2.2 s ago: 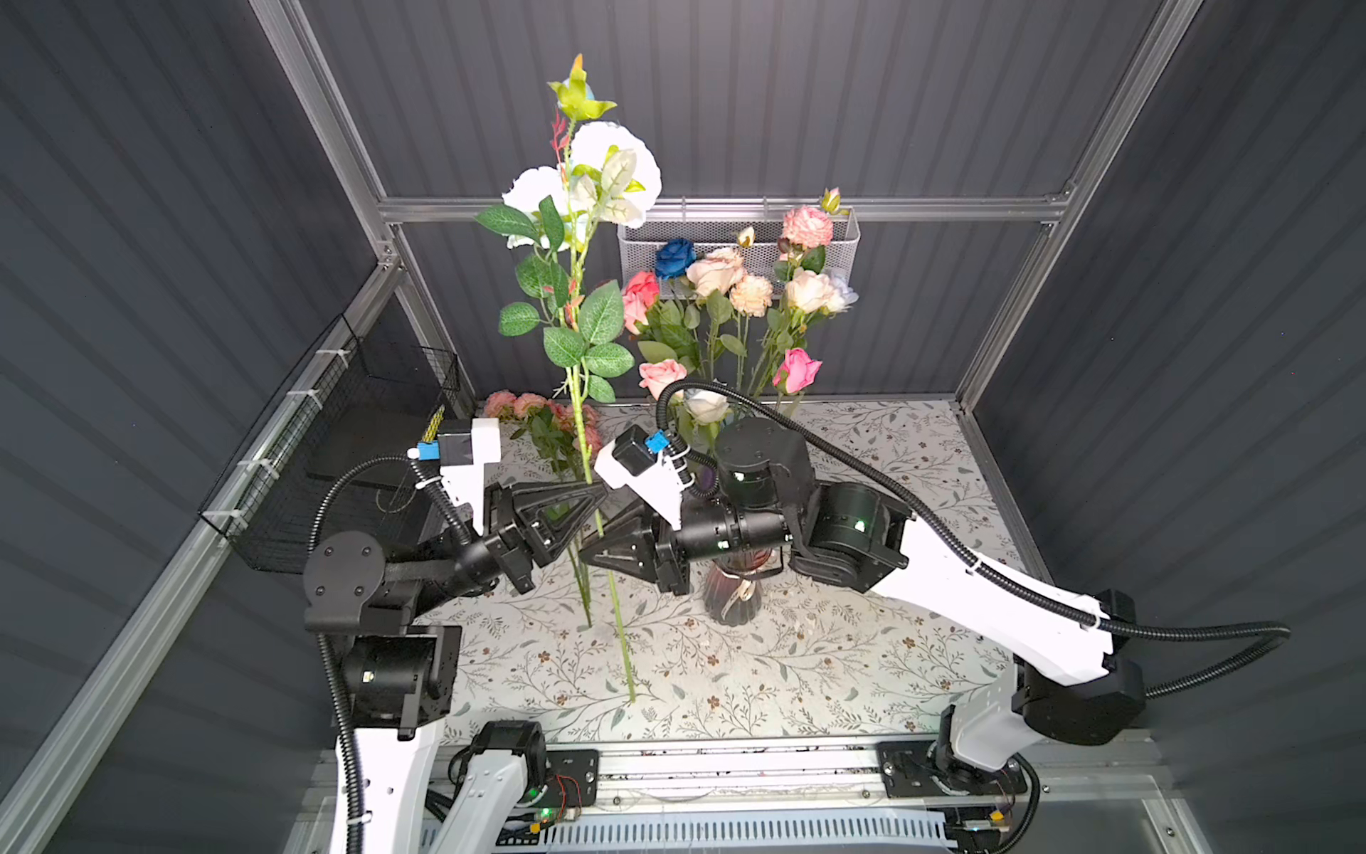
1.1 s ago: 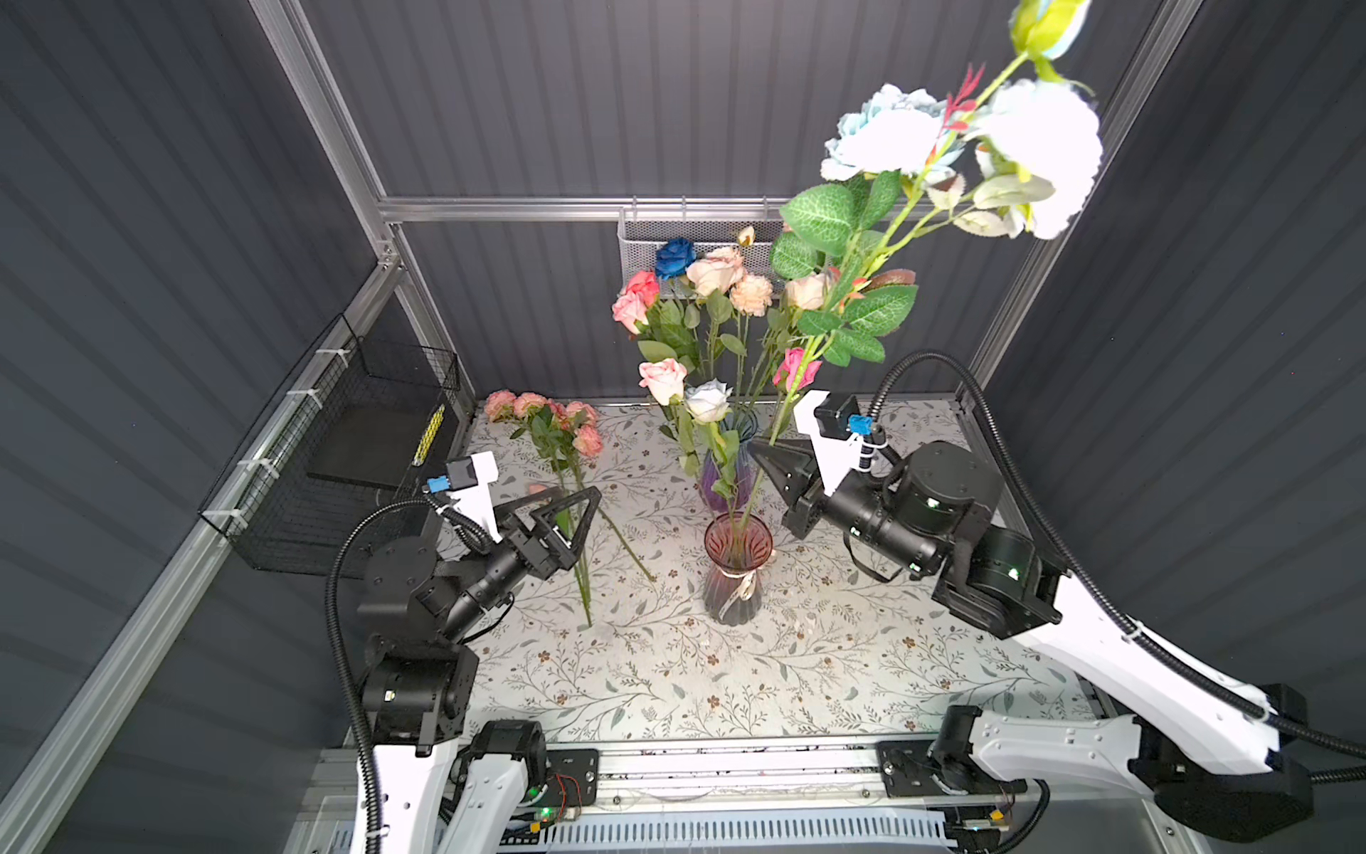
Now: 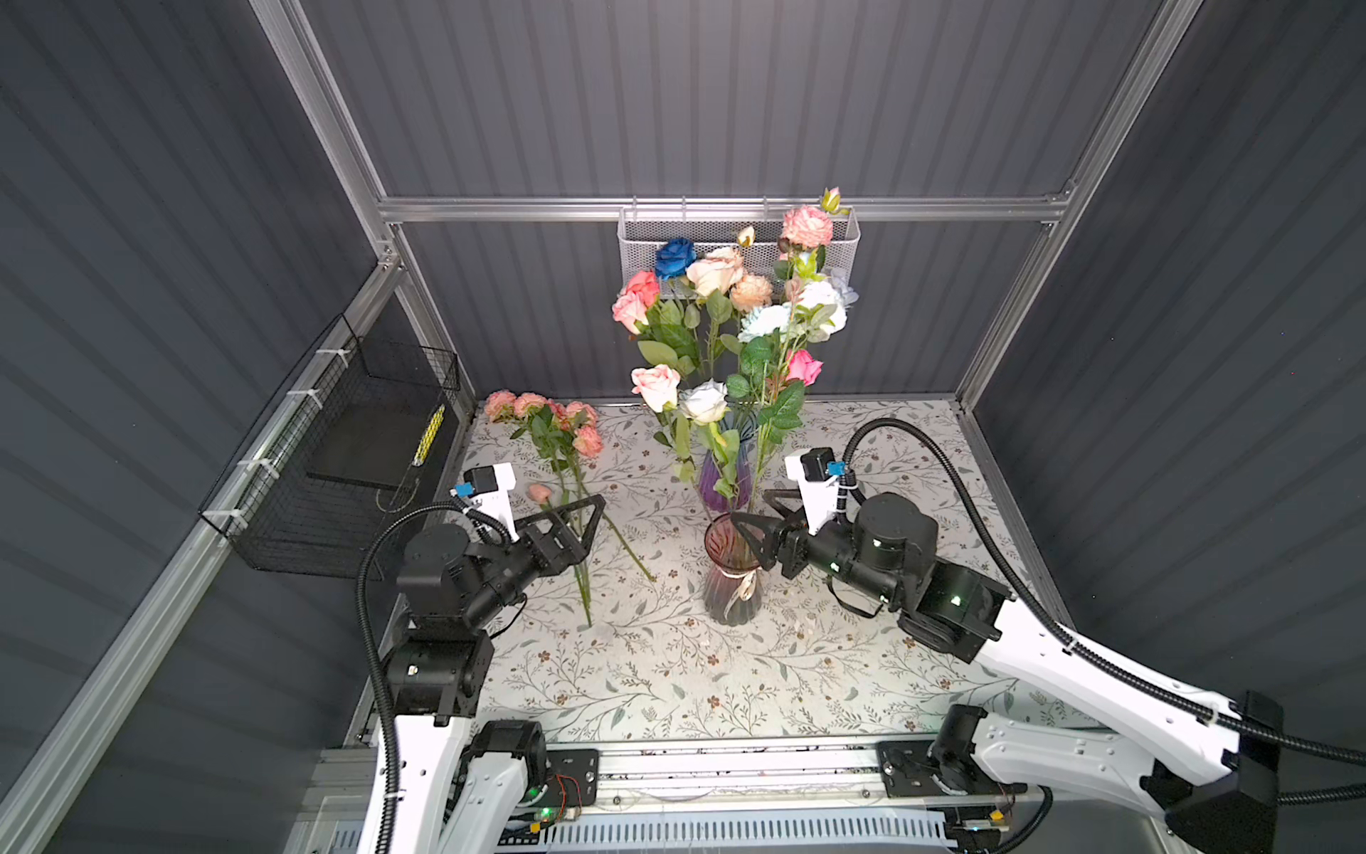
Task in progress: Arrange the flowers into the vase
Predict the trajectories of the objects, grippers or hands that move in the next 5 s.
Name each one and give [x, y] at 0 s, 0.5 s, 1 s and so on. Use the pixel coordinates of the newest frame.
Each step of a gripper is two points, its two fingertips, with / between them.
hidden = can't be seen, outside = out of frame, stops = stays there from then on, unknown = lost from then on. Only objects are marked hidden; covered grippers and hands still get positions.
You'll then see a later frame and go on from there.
peach two-bloom flower stem: [574, 474] [574, 474] [574, 474] [574, 474] [574, 474] [563, 448] [546, 395] [559, 368] [589, 370] [619, 380] [693, 371]
robot's left gripper: [565, 510]/[602, 499] [569, 545]/[593, 527] [569, 528]/[590, 516] [572, 509]/[589, 504] [576, 508]/[583, 506] [573, 495]/[576, 494] [573, 449]/[576, 447] [585, 471]/[588, 471] [625, 509]/[627, 511] [631, 514]/[632, 517] [598, 493]/[628, 520]
robot's right gripper: [732, 516]/[763, 495] [769, 536]/[795, 516] [778, 546]/[803, 525] [791, 551]/[816, 530] [800, 552]/[825, 530] [809, 551]/[834, 530] [809, 553]/[835, 530] [774, 555]/[790, 527] [648, 574]/[660, 536] [616, 572]/[616, 570] [679, 562]/[680, 560]

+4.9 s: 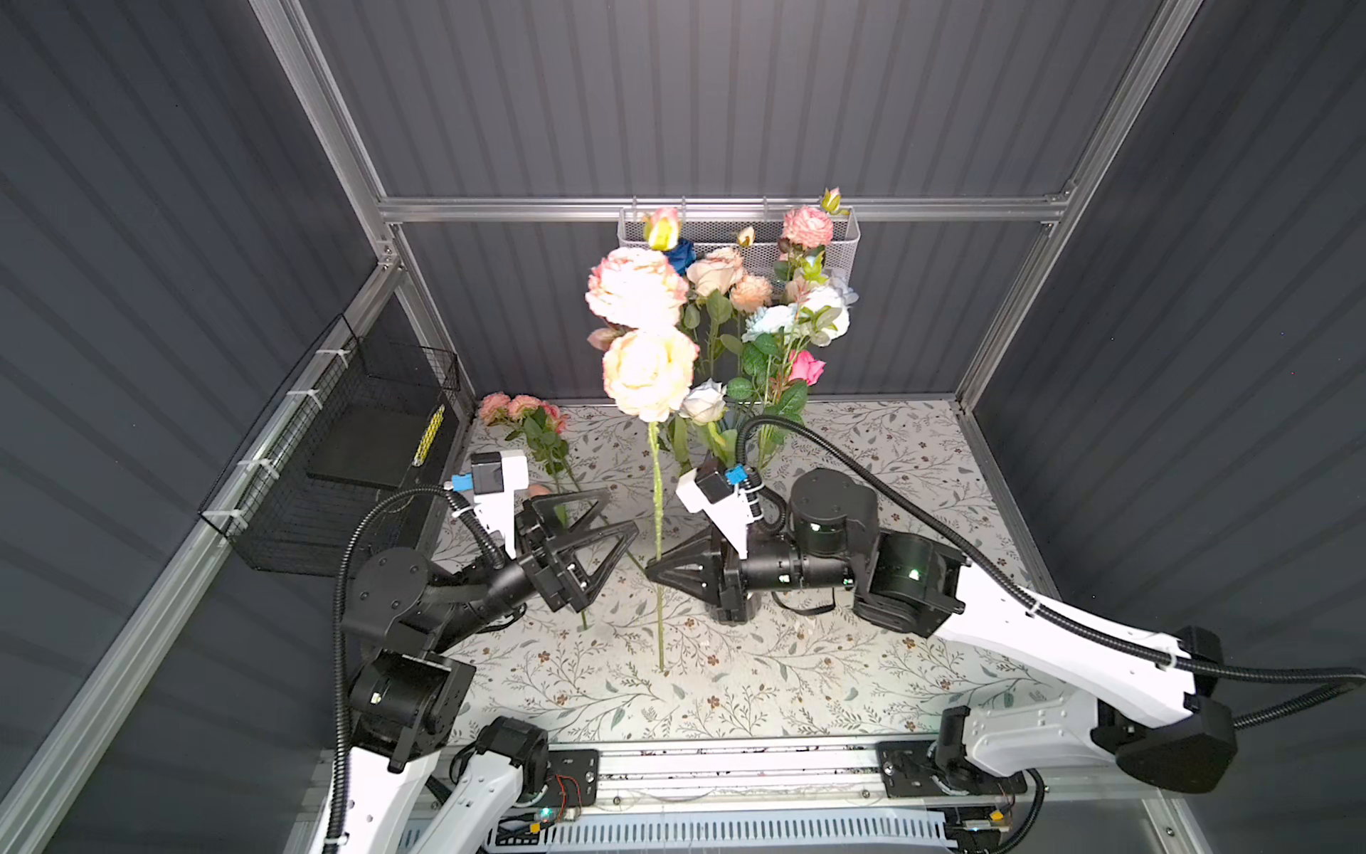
peach two-bloom flower stem: [649, 382] [813, 339] [738, 352] [738, 438] stops
coral pink rose: [576, 472] [576, 472] [576, 472] [576, 472] [576, 472] [576, 472] [578, 471] [581, 470] [576, 456] [556, 413] [553, 372]
robot's left gripper: [611, 493]/[635, 523] [580, 510]/[622, 510] [580, 531]/[624, 524] [581, 533]/[625, 525] [590, 532]/[626, 521] [590, 531]/[613, 521] [585, 511]/[603, 502] [592, 518]/[601, 513] [599, 516]/[601, 515] [584, 481]/[586, 479] [561, 475]/[564, 474]
robot's right gripper: [648, 573]/[648, 571] [754, 503]/[756, 501] [734, 488]/[736, 487] [726, 522]/[747, 509] [765, 534]/[786, 517] [788, 544]/[808, 527] [810, 548]/[830, 531] [817, 550]/[837, 532] [815, 550]/[836, 533] [815, 550]/[837, 532] [794, 546]/[817, 526]

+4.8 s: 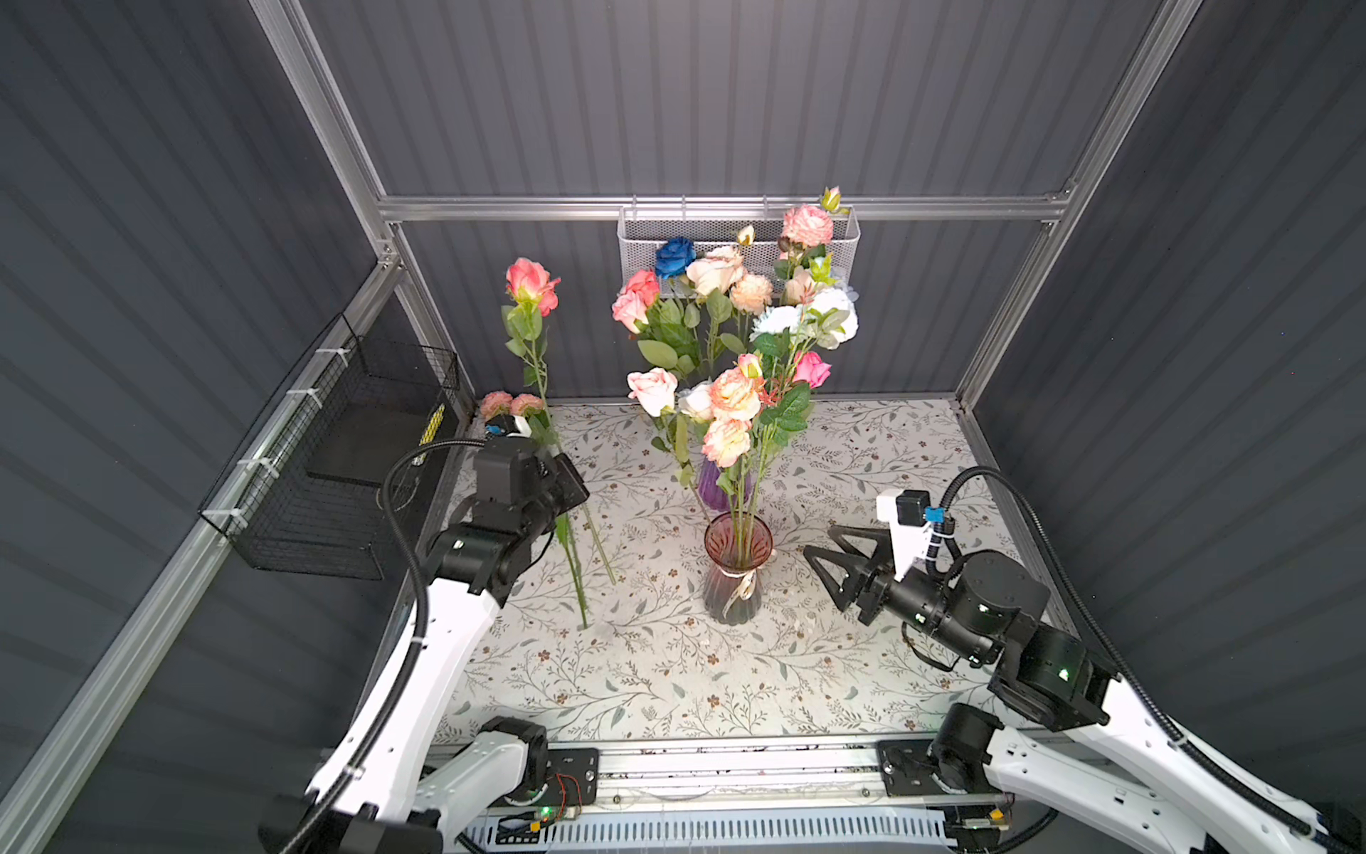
coral pink rose: [542, 384] [574, 347] [624, 334] [685, 353] [740, 366] [828, 382] [763, 390] [716, 428] [690, 435] stops
robot's left gripper: [568, 470]/[571, 468] [572, 488]/[575, 487] [614, 525]/[615, 528] [634, 540]/[635, 542] [604, 496]/[635, 537] [577, 509]/[622, 516] [573, 516]/[620, 520] [572, 521]/[619, 523] [561, 523]/[610, 521] [564, 548]/[594, 534] [564, 560]/[587, 548]
robot's right gripper: [804, 550]/[828, 531] [752, 537]/[770, 512] [644, 534]/[661, 494] [615, 514]/[620, 501] [671, 521]/[672, 519] [760, 484]/[762, 482] [734, 436]/[736, 434] [712, 501]/[734, 484] [745, 516]/[771, 490] [774, 540]/[796, 514] [795, 551]/[816, 524]

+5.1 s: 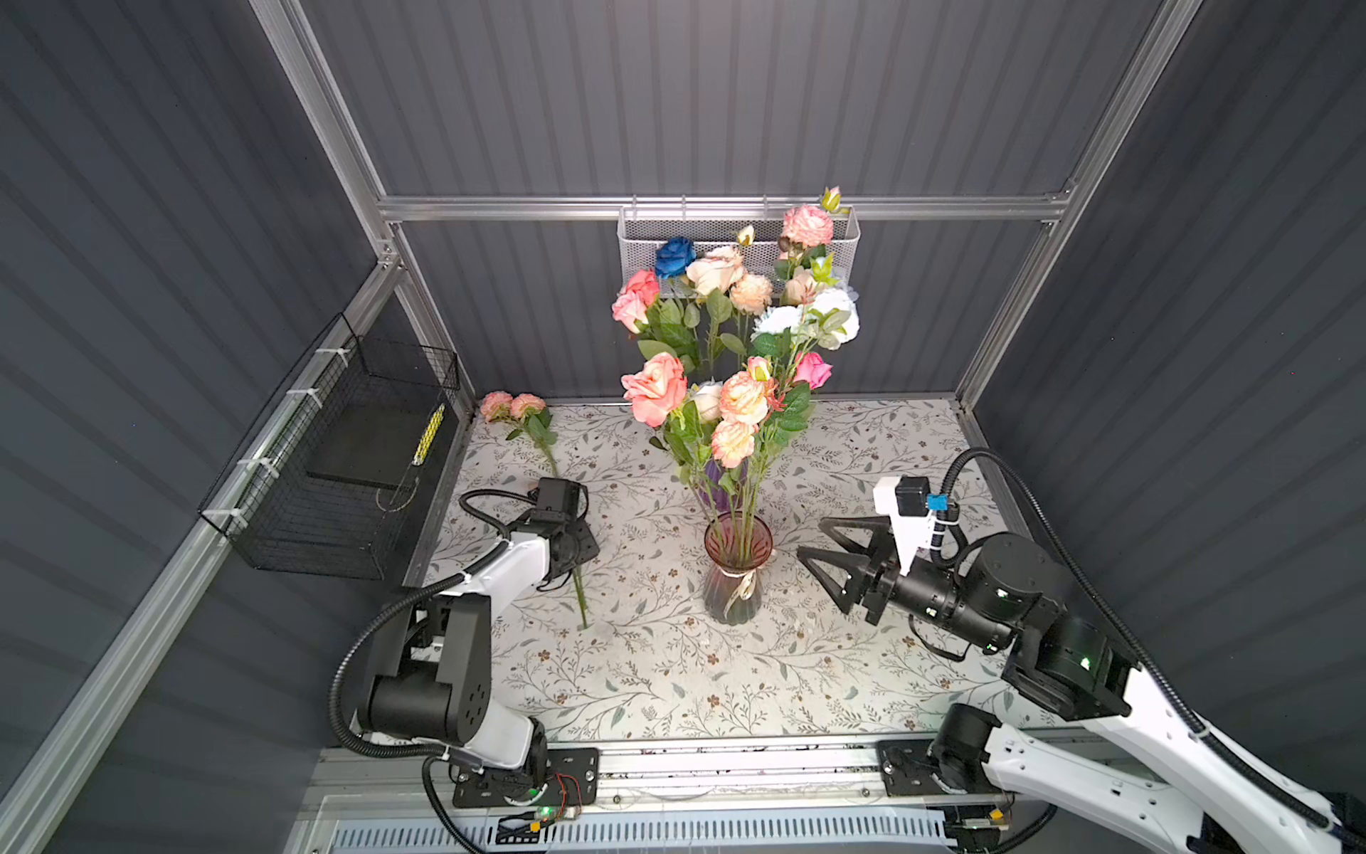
long pink two-bloom flower stem: [538, 453] [538, 453] [544, 460] [550, 452] [546, 377] [523, 288] [602, 239] [671, 239] [754, 265] [852, 295] [873, 280]
robot's left gripper: [565, 557]/[586, 546] [570, 543]/[585, 535] [578, 535]/[580, 534] [589, 515]/[591, 514] [582, 494]/[584, 493] [568, 459]/[571, 458] [598, 493]/[600, 495] [622, 523]/[623, 526] [604, 492]/[635, 532] [569, 500]/[618, 518] [562, 513]/[613, 521]
robot's right gripper: [799, 551]/[819, 524] [802, 551]/[824, 524] [808, 551]/[831, 524] [811, 550]/[834, 523] [810, 546]/[832, 521] [788, 531]/[807, 501] [690, 466]/[697, 420] [630, 420]/[633, 397] [693, 453]/[693, 451] [787, 484]/[787, 482] [790, 439]/[792, 437]

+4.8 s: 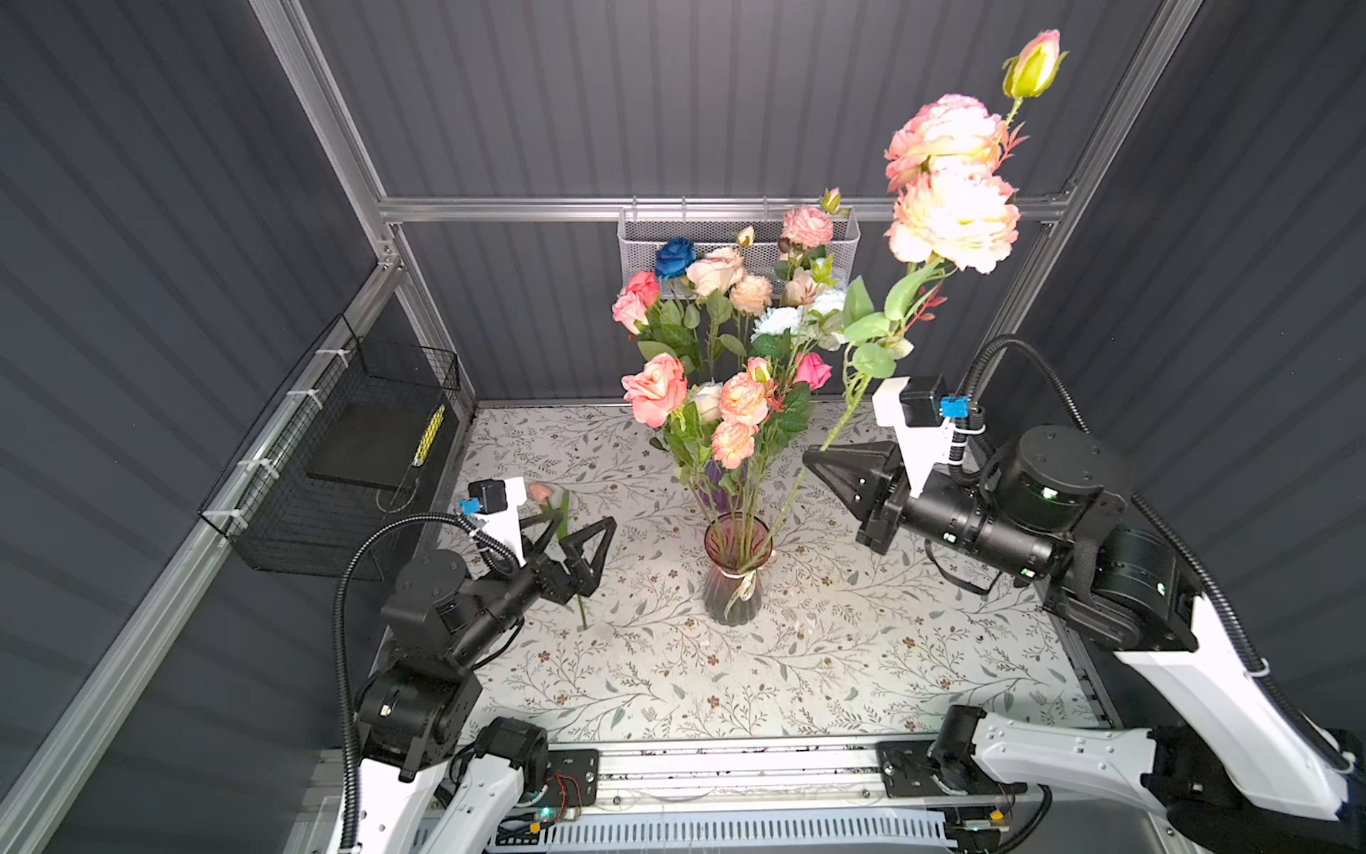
long pink two-bloom flower stem: [907, 282] [822, 278] [785, 333] [749, 389] stops
pale pink tulip: [563, 542] [563, 542] [563, 542] [563, 542] [563, 542] [563, 542] [563, 551] [556, 525] [544, 467] [552, 440] [573, 440]
robot's left gripper: [563, 512]/[614, 521] [562, 515]/[612, 522] [558, 515]/[609, 520] [558, 523]/[599, 514] [555, 574]/[578, 560] [560, 572]/[579, 562] [574, 564]/[576, 563] [567, 551]/[568, 550] [559, 505]/[561, 505] [584, 498]/[585, 498] [604, 529]/[605, 531]
robot's right gripper: [804, 456]/[806, 454] [762, 427]/[764, 426] [729, 507]/[754, 486] [779, 522]/[804, 496] [810, 540]/[833, 512] [831, 552]/[853, 524] [851, 555]/[875, 526] [847, 555]/[871, 527] [805, 546]/[818, 520] [667, 565]/[679, 517] [604, 538]/[621, 494]

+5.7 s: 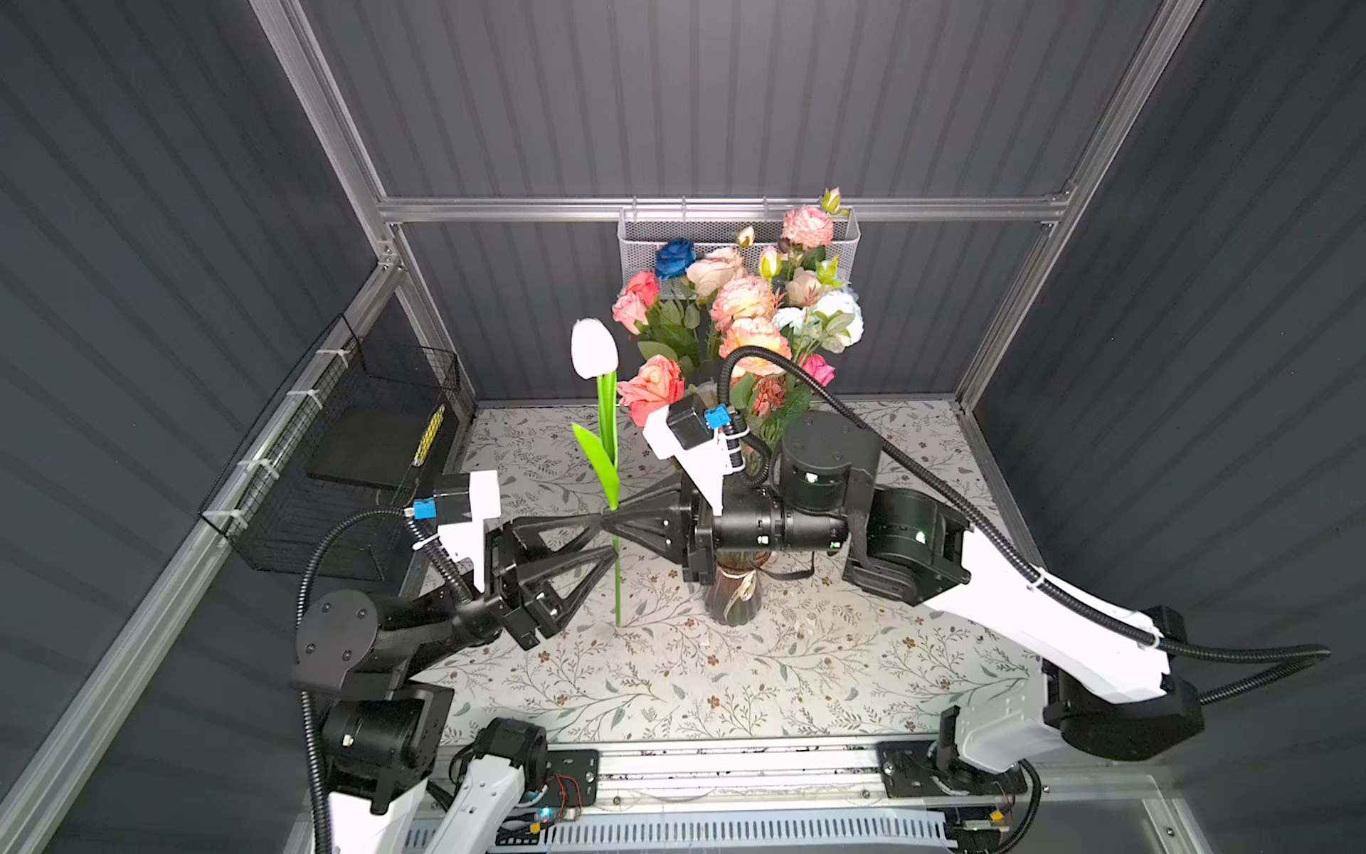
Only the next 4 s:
pale pink tulip: [604, 440] [764, 442] [759, 449] [745, 502] [741, 555] stops
robot's left gripper: [604, 517]/[615, 548] [563, 507]/[602, 530] [550, 528]/[595, 527] [548, 531]/[594, 527] [517, 529]/[568, 506] [500, 523]/[553, 496] [503, 534]/[555, 520] [514, 526]/[565, 516] [516, 521]/[568, 511]
robot's right gripper: [603, 524]/[604, 519] [746, 518]/[747, 515] [745, 481]/[747, 479] [736, 523]/[771, 499] [822, 538]/[867, 520] [857, 537]/[904, 529] [865, 534]/[914, 529] [855, 520]/[912, 523] [860, 492]/[917, 501]

